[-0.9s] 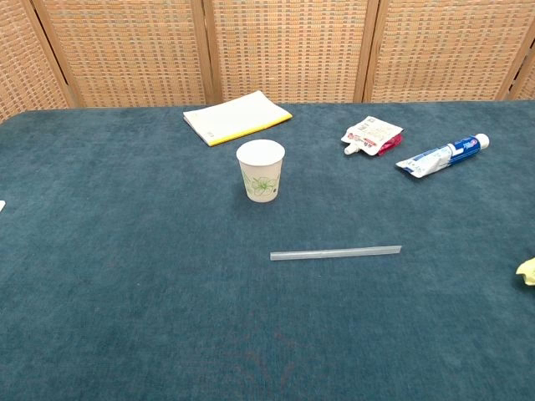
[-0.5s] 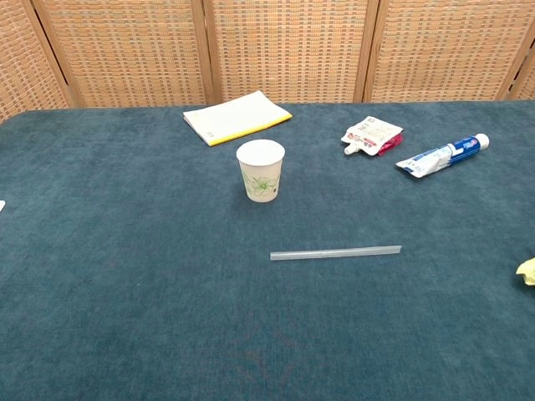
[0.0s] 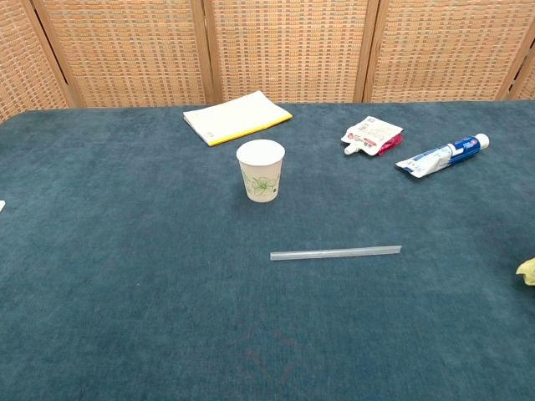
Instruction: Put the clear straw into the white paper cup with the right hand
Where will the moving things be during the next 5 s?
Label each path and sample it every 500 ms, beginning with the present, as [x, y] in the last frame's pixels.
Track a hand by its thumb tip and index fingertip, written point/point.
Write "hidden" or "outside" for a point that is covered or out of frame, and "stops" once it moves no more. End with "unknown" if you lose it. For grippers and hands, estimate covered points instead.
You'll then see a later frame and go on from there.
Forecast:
clear plastic straw: [335, 253] [335, 253] [335, 253] [335, 253] [335, 253] [335, 253] [335, 254] [334, 231] [333, 102] [317, 30] [290, 27]
right robot hand: outside [398, 216]/[386, 169] [364, 221]/[360, 189] [337, 232]/[337, 212] [332, 254]/[332, 236] [328, 263]/[328, 245] [326, 260]/[326, 250] [325, 234]/[325, 228] [330, 106]/[331, 98] [314, 28]/[317, 21] [288, 22]/[292, 19]

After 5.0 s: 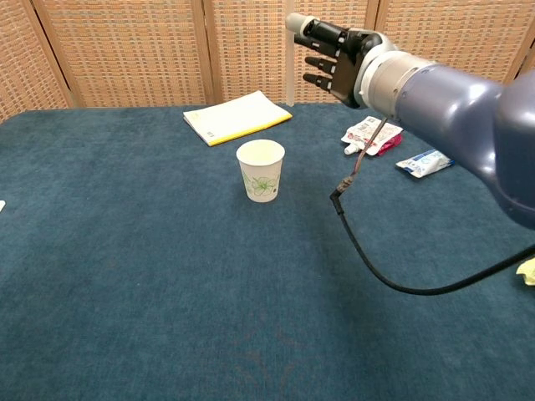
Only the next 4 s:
clear plastic straw: [290, 27] [278, 48] [258, 68] [256, 78] [256, 97] [250, 130] [237, 153] stops
right robot hand: [288, 22]/[292, 19] [277, 46]/[281, 44] [256, 67]/[261, 65] [254, 74]/[259, 72] [251, 85]/[257, 82] [248, 93]/[257, 88] [280, 93]/[288, 76] [404, 127]/[399, 70] [515, 174]/[495, 81]

